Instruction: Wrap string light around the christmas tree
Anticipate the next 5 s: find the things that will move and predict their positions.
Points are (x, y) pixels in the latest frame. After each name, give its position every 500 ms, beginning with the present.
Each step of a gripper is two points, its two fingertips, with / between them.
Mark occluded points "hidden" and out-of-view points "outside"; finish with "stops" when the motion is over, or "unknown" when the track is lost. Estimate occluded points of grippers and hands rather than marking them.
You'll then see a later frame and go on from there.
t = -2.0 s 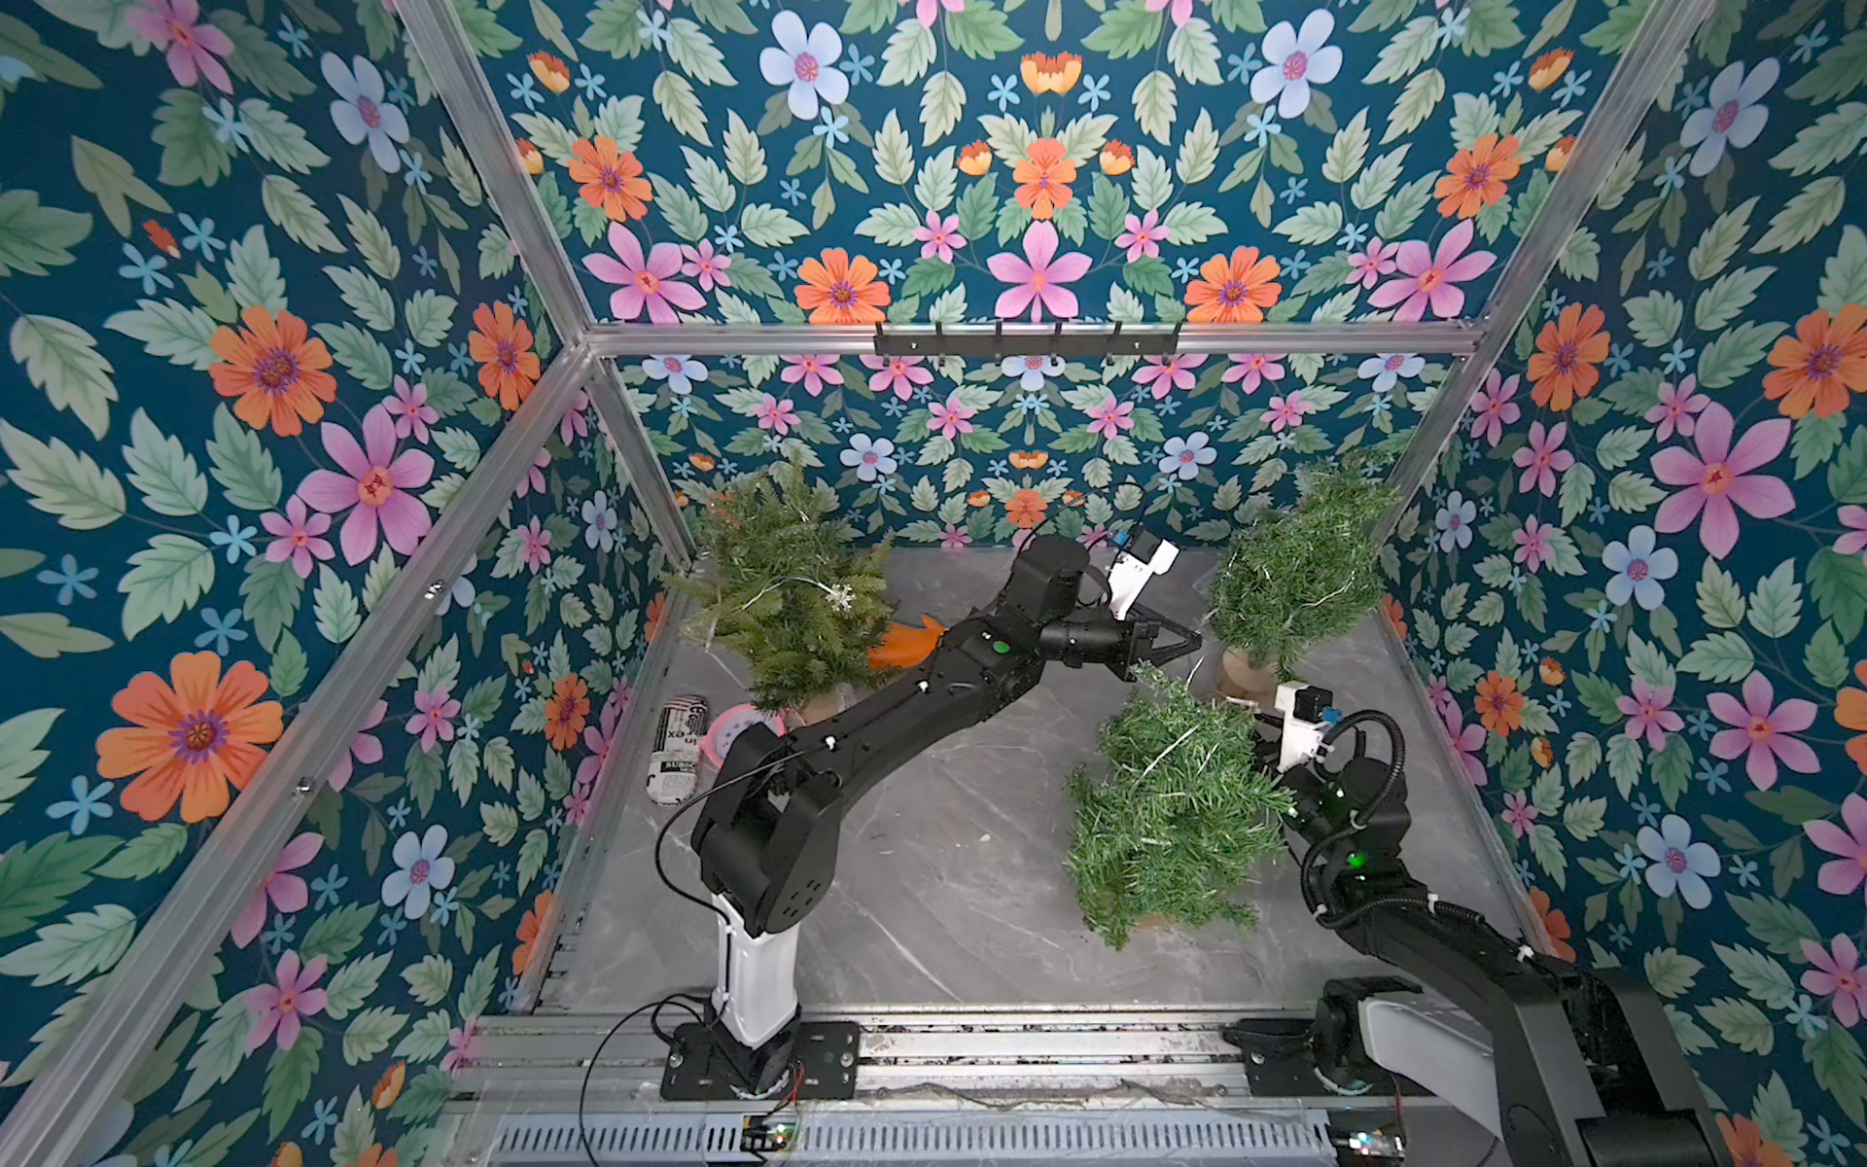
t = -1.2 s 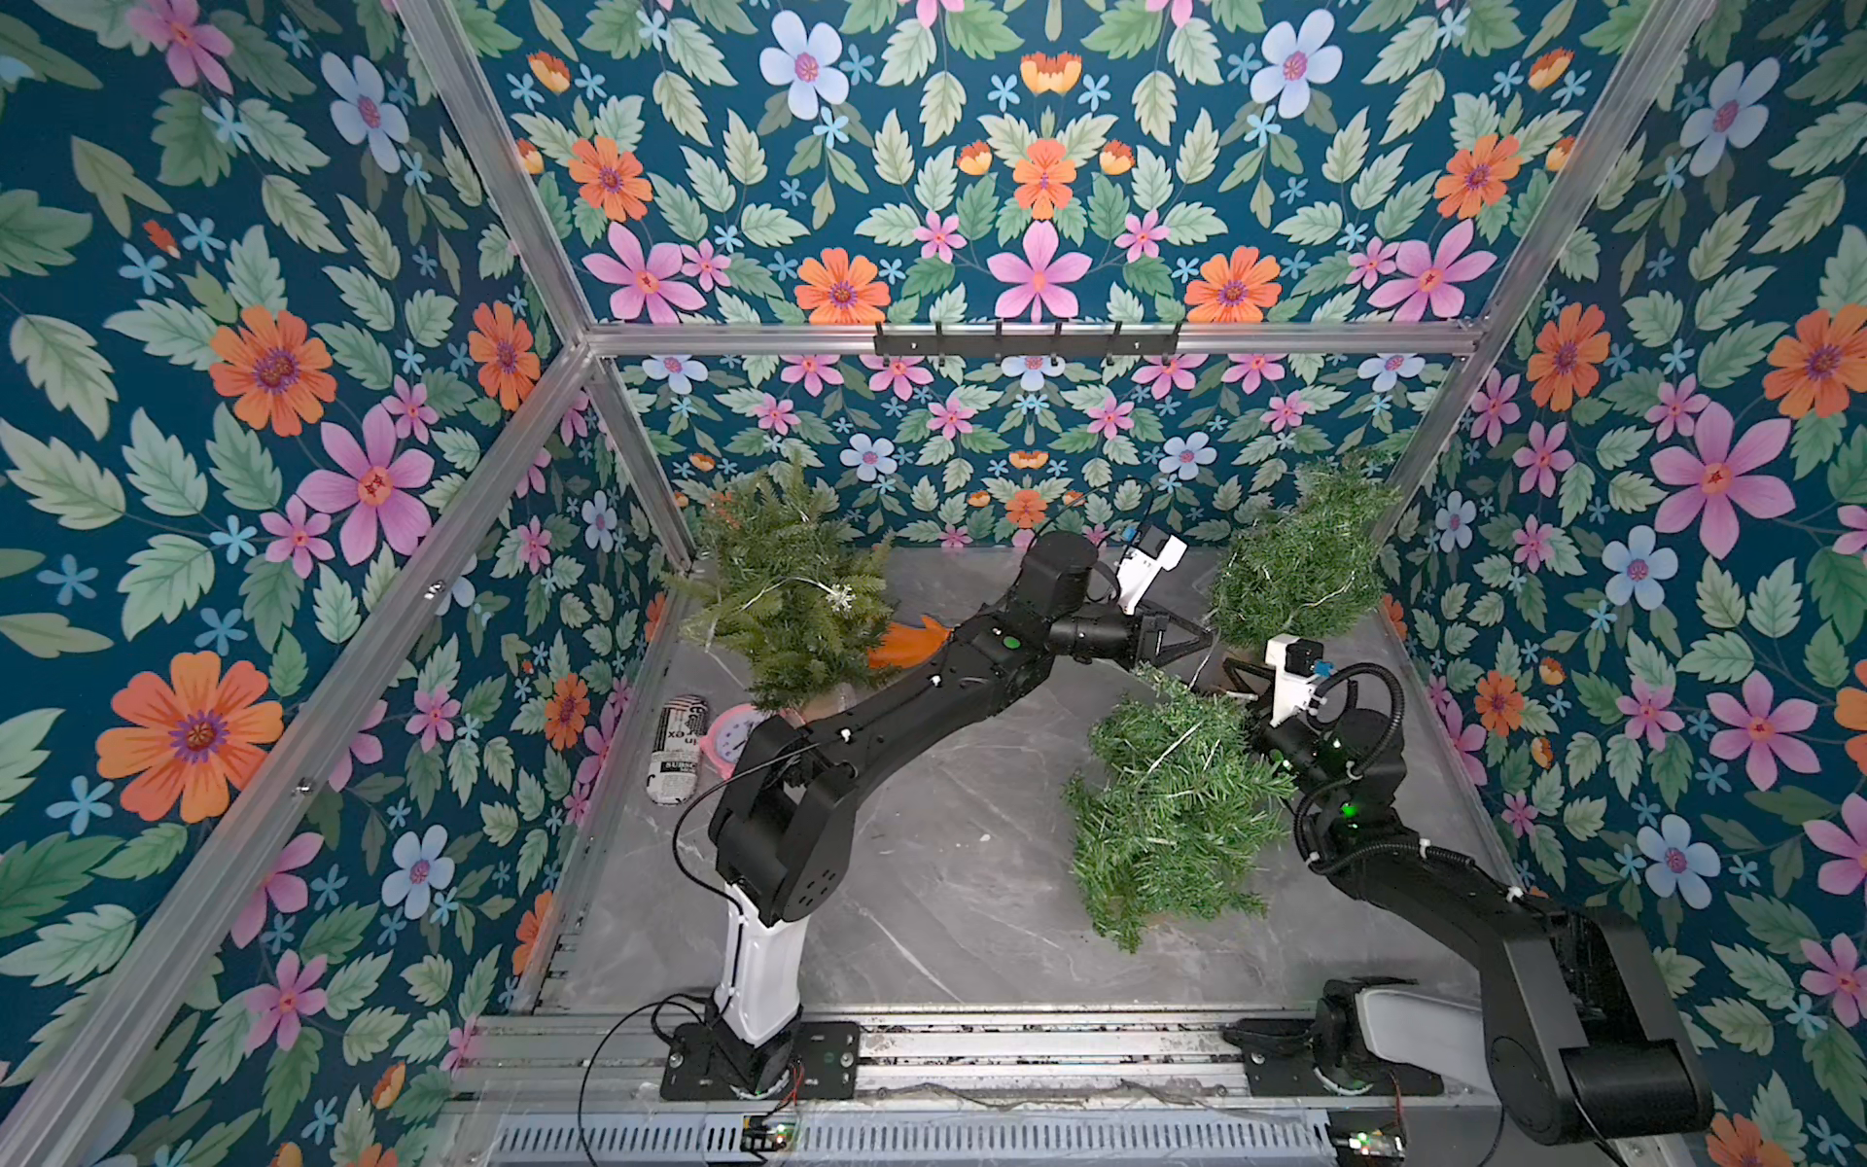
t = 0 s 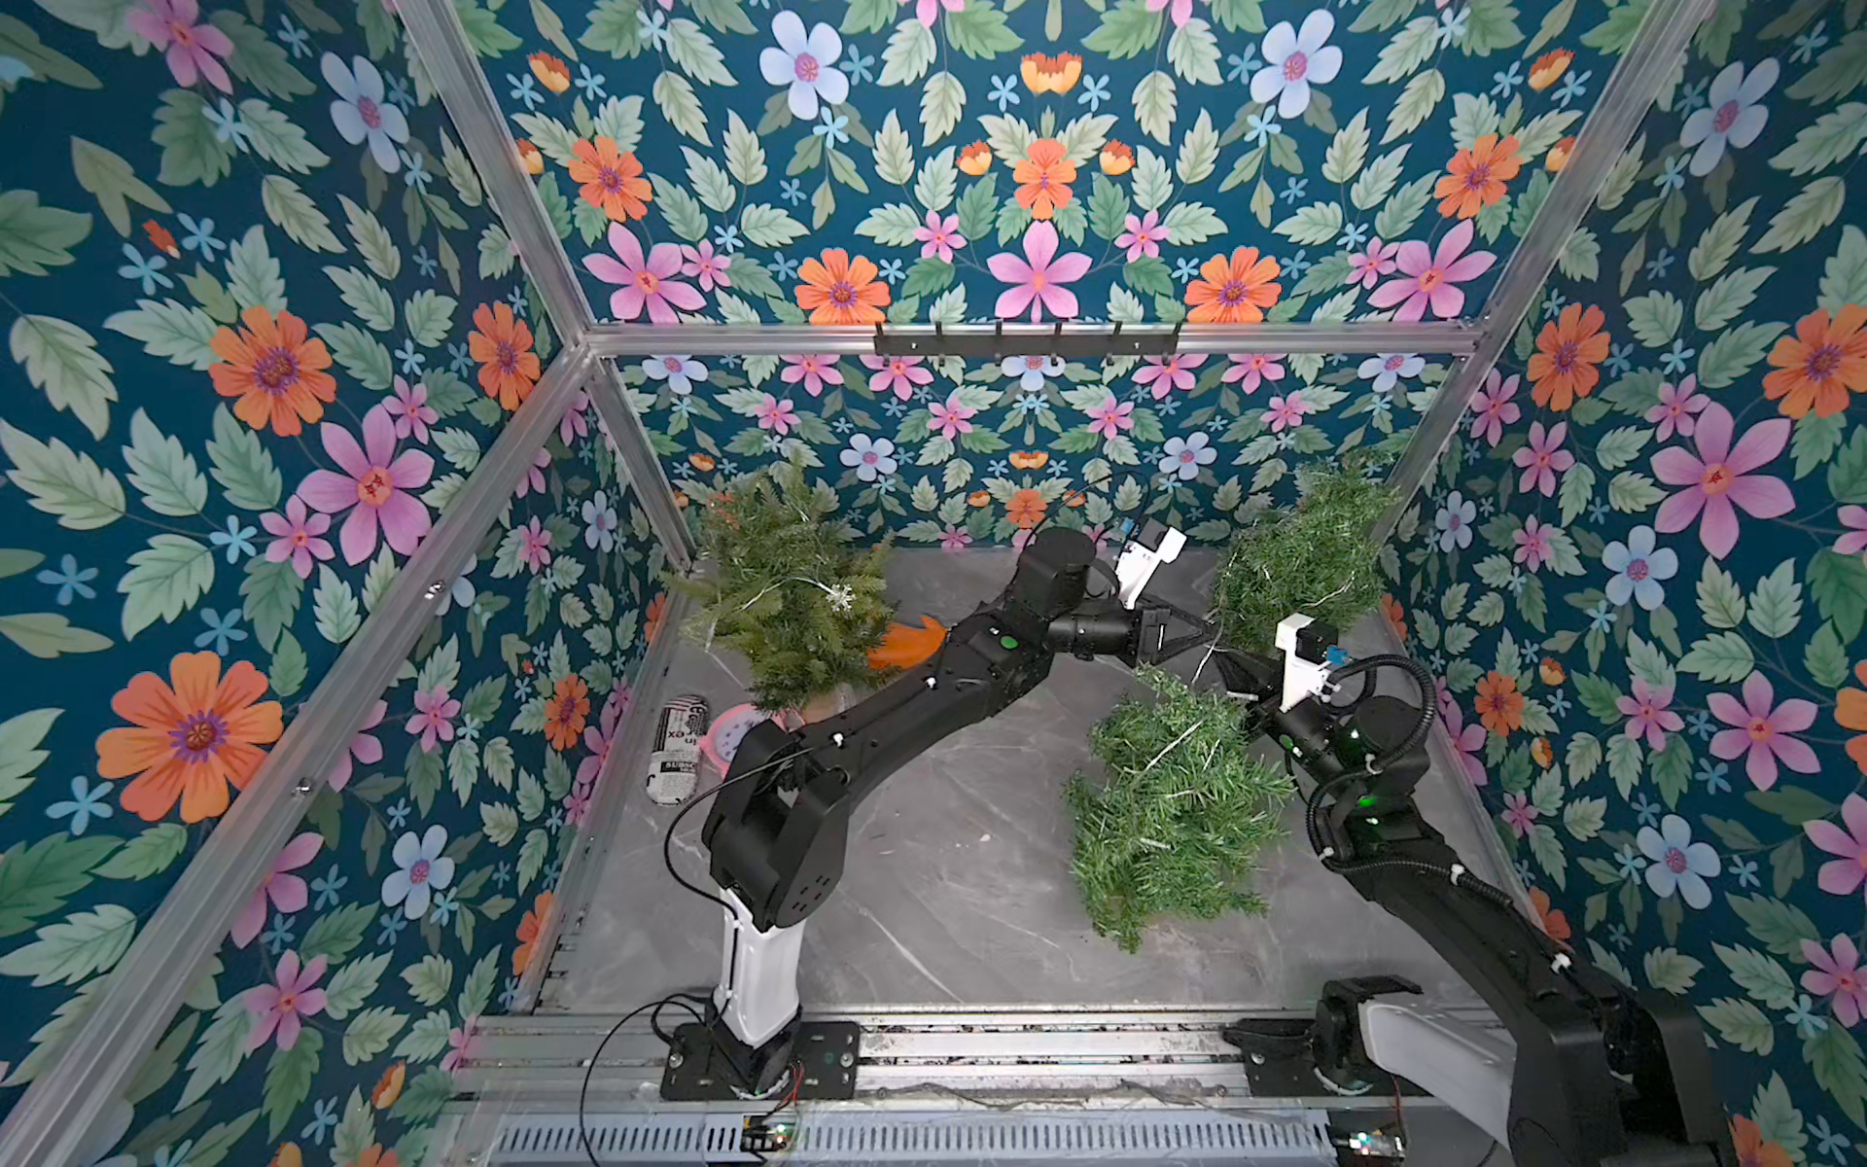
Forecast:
string light with clear battery box: (1193, 729) (1198, 732) (1203, 747) (1208, 766) (1208, 781) (1207, 791) (1203, 795) (1197, 796) stops
robot's left gripper: (1214, 628)/(1214, 628) (1192, 605)/(1214, 619) (1122, 588)/(1162, 608) (1054, 599)/(1101, 618) (1026, 633)/(1071, 649) (1004, 697)/(1042, 711) (1007, 766)/(1036, 789) (1059, 845)/(1079, 883) (1152, 944)/(1167, 1018) (1206, 910)/(1234, 996) (1226, 907)/(1255, 990)
robot's right gripper: (1214, 646)/(1214, 646) (1236, 657)/(1236, 657) (1259, 706)/(1259, 706) (1290, 768)/(1290, 768) (1297, 815)/(1297, 815) (1299, 846)/(1299, 846) (1274, 857)/(1274, 857) (1240, 836)/(1240, 836) (1232, 831)/(1232, 831) (1235, 855)/(1235, 855) (1238, 874)/(1238, 874)

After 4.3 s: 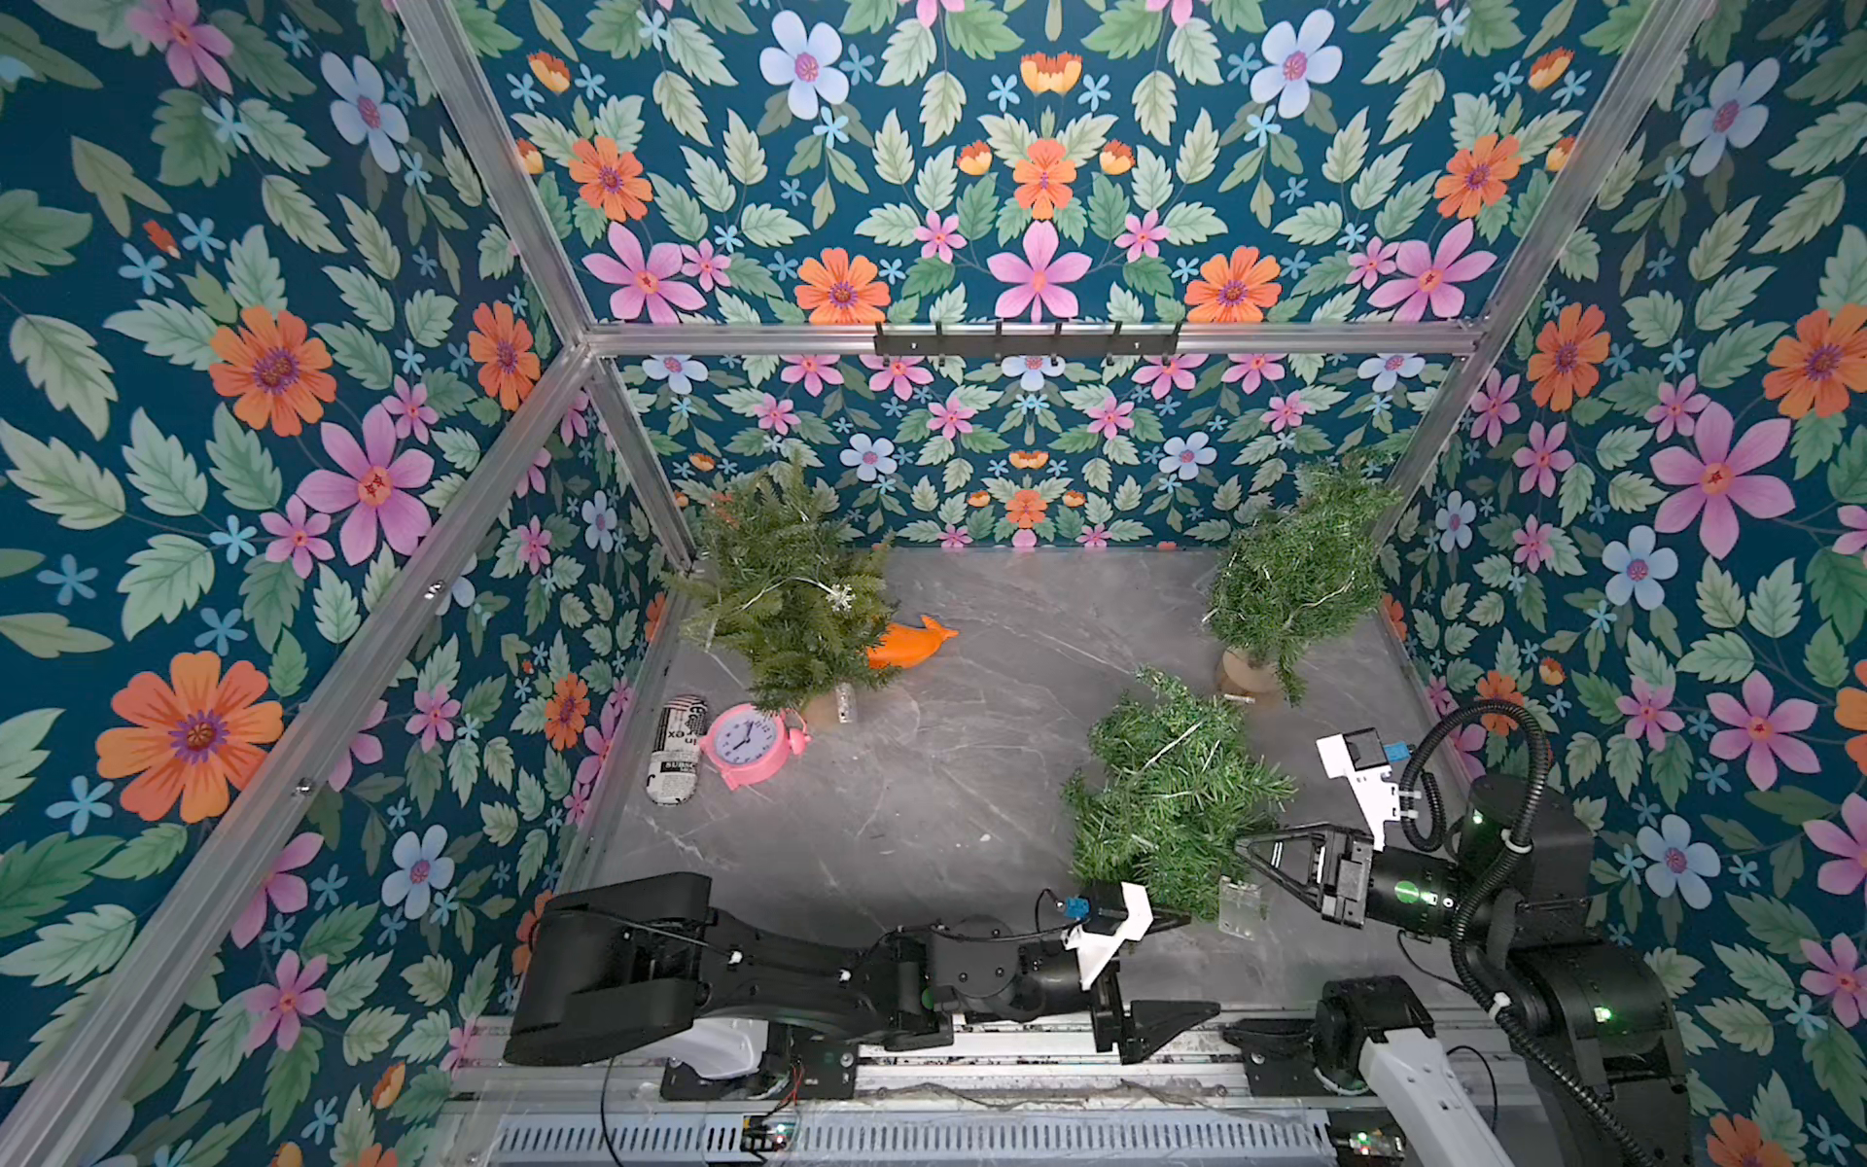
string light with clear battery box: (1196, 799) (1196, 808) (1196, 813) (1196, 811) (1196, 808) (1185, 810) (1170, 807) (1160, 799) stops
robot's left gripper: (1192, 918)/(1218, 1002) (1215, 907)/(1245, 992) (1253, 934)/(1270, 999) (1256, 950)/(1261, 967) (1250, 950)/(1252, 958) (1207, 957)/(1210, 964) (1149, 955)/(1153, 962) (1093, 908)/(1097, 915) (1062, 887)/(1067, 892) (1041, 860)/(1046, 864) (1042, 845)/(1047, 848)
robot's right gripper: (1234, 844)/(1234, 844) (1238, 871)/(1238, 871) (1236, 876)/(1236, 876) (1234, 874)/(1234, 874) (1233, 871)/(1233, 863) (1242, 843)/(1257, 836) (1251, 828)/(1273, 825) stops

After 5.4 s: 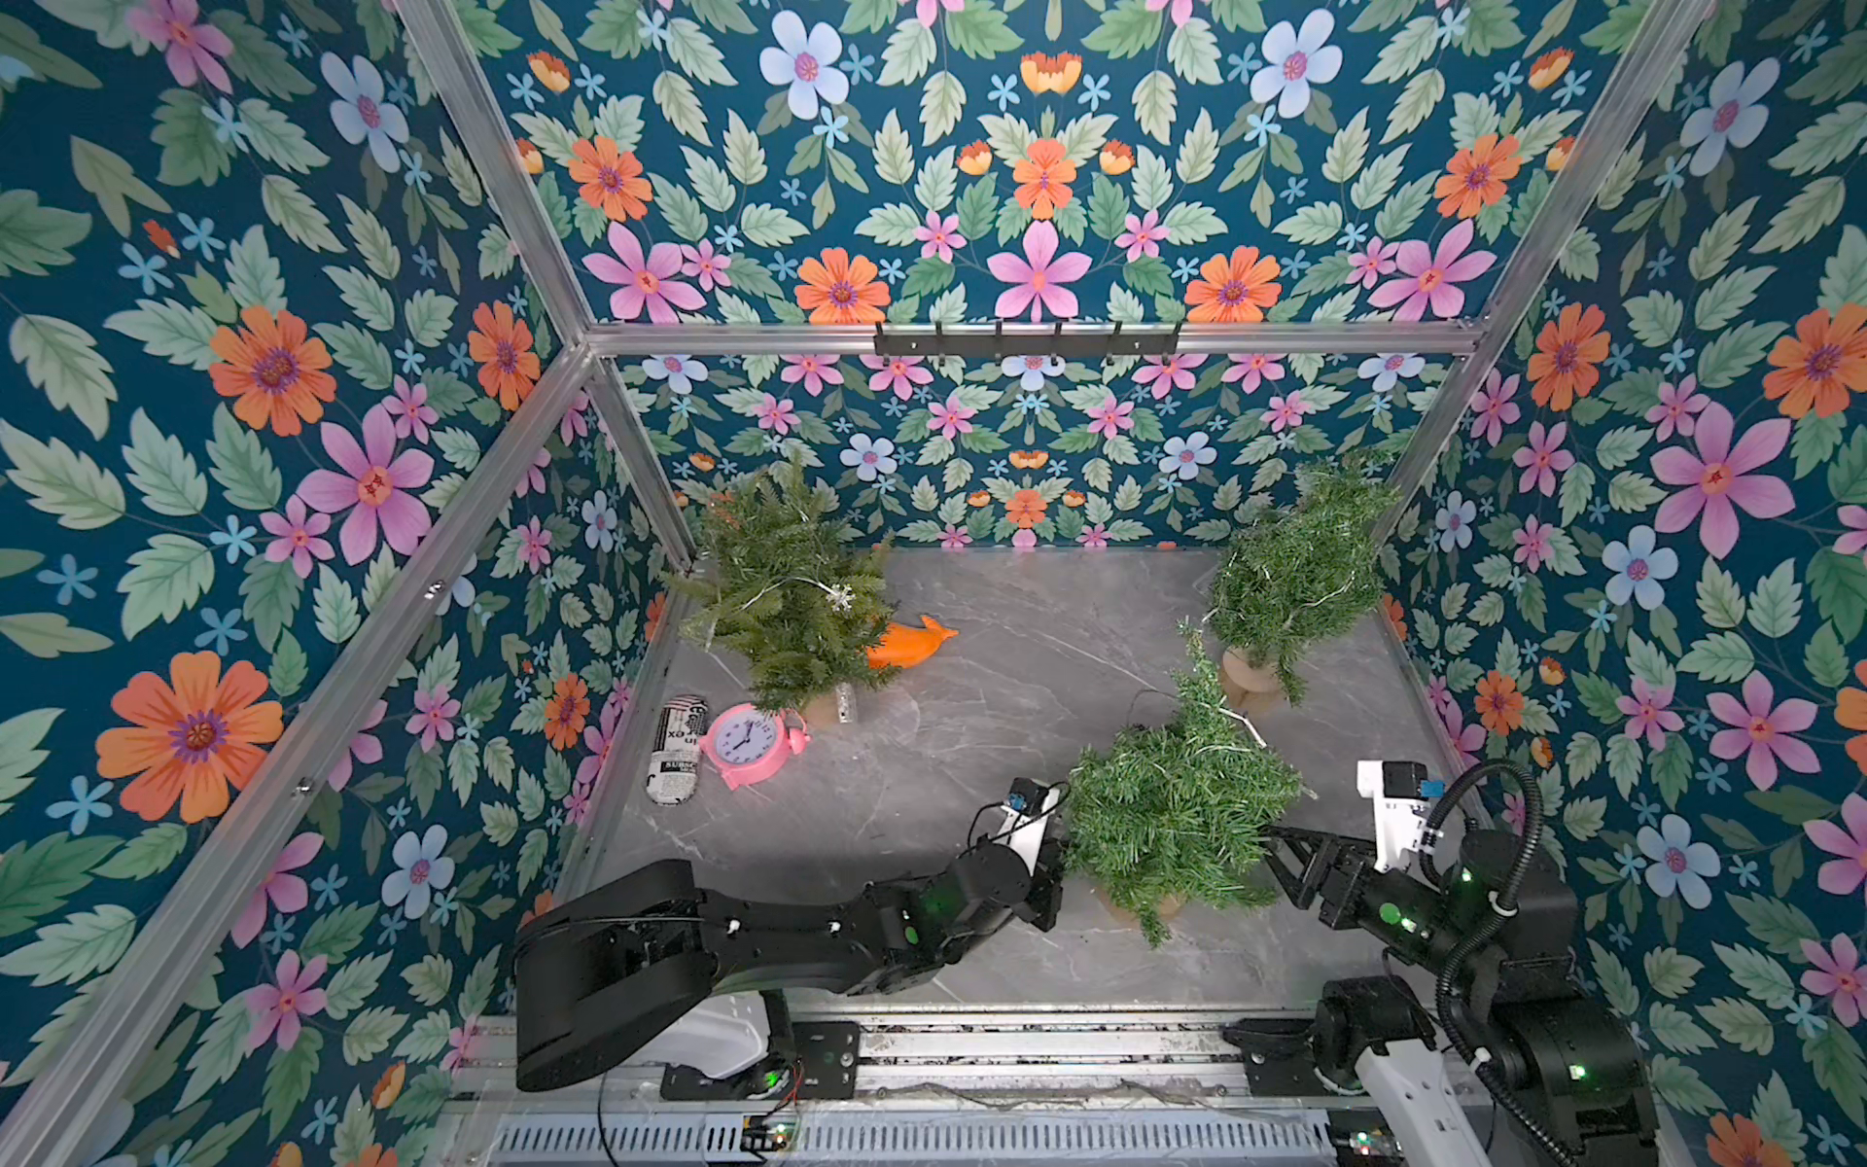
robot's left gripper: (1065, 841)/(1070, 844) (1061, 841)/(1084, 854) (1042, 830)/(1084, 852) (1001, 801)/(1070, 834) (938, 751)/(1017, 782) (769, 758)/(859, 746) (731, 762)/(813, 736) (688, 781)/(761, 742) (683, 789)/(753, 748) (693, 761)/(764, 727) (691, 735)/(762, 706)
robot's right gripper: (1250, 832)/(1280, 835) (1253, 831)/(1282, 835) (1254, 831)/(1283, 835) (1259, 822)/(1299, 826) (1309, 817)/(1358, 810) (1392, 787)/(1457, 805) (1373, 751)/(1444, 787) (1340, 742)/(1419, 780) (1308, 750)/(1385, 778) (1301, 734)/(1373, 763) (1284, 713)/(1353, 736)

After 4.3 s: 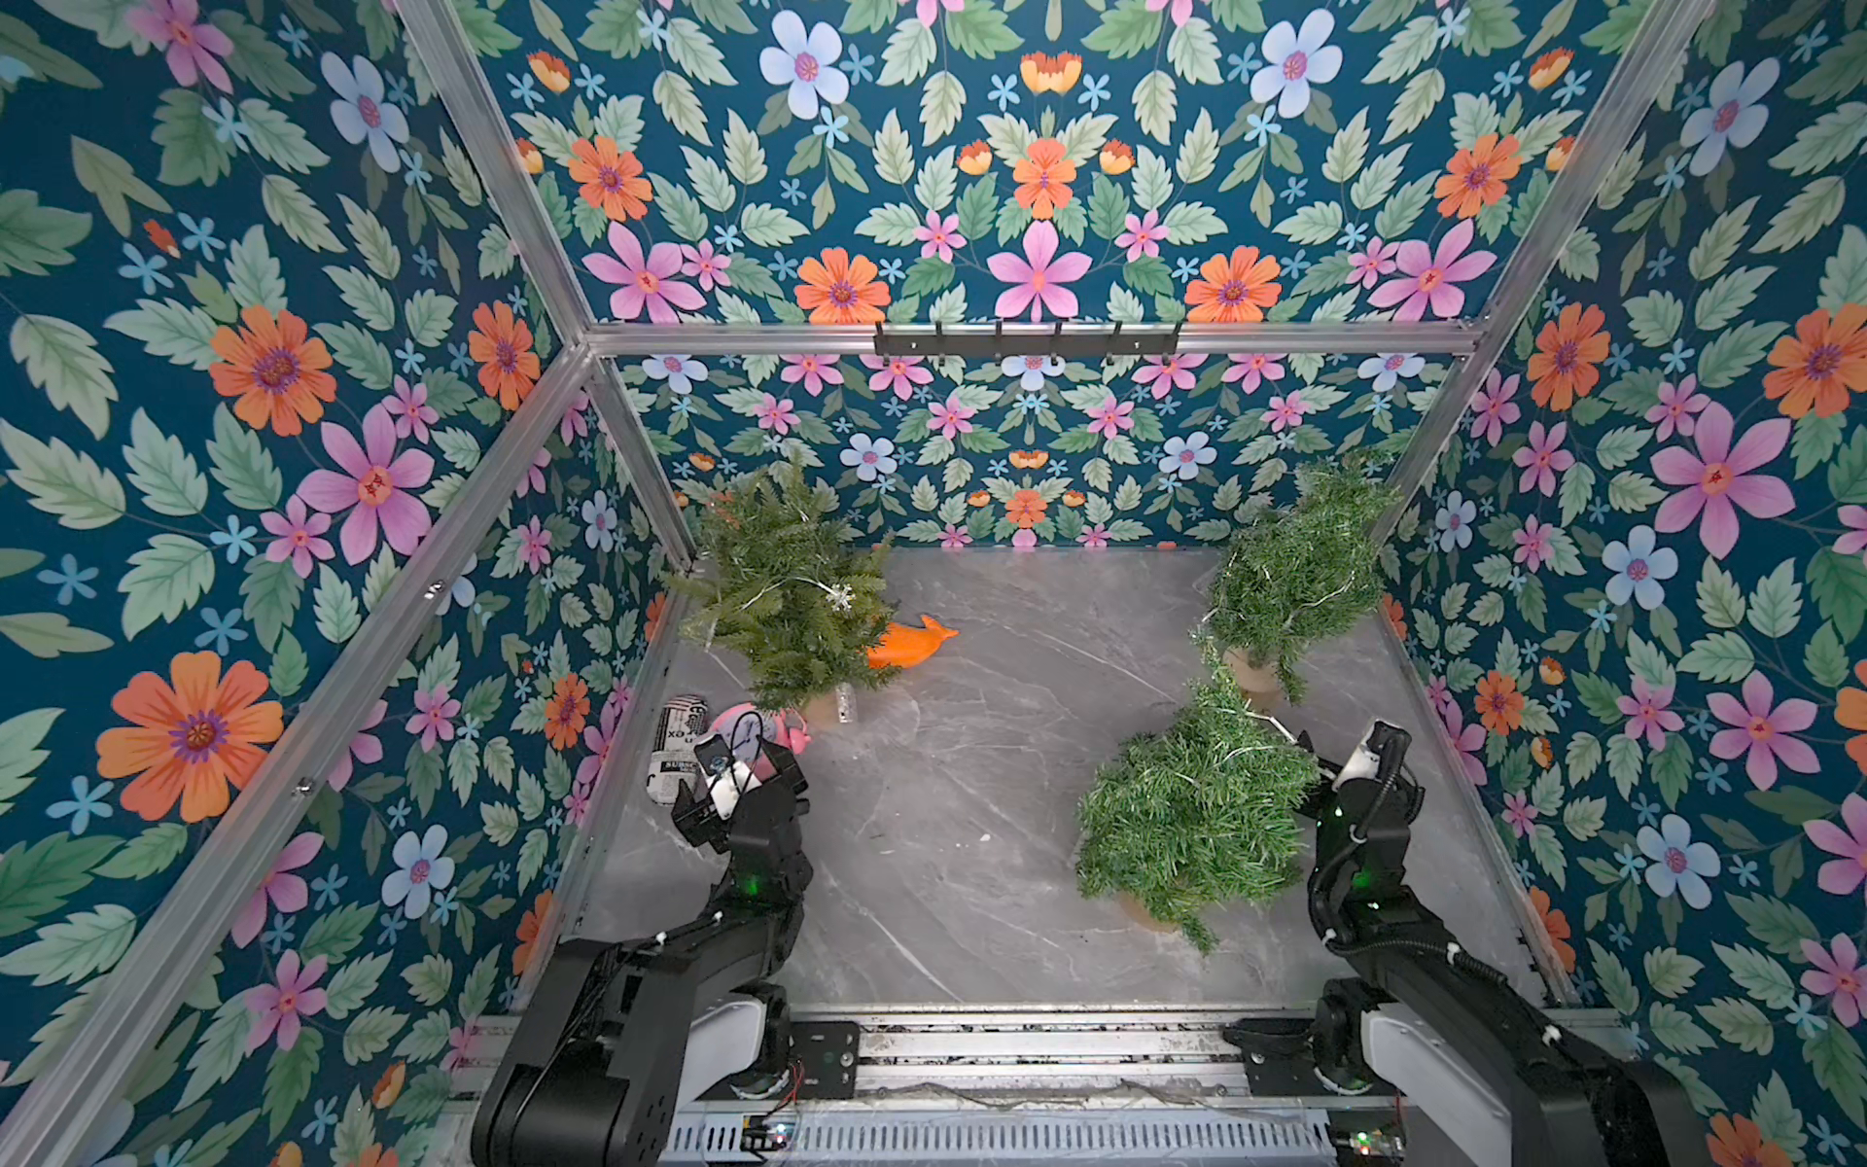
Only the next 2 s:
robot's left gripper: (682, 780)/(752, 741) (694, 743)/(766, 713) (710, 734)/(781, 713) (717, 714)/(787, 696) (717, 715)/(787, 696)
robot's right gripper: (1302, 736)/(1378, 764) (1296, 717)/(1367, 744) (1273, 710)/(1342, 729) stops

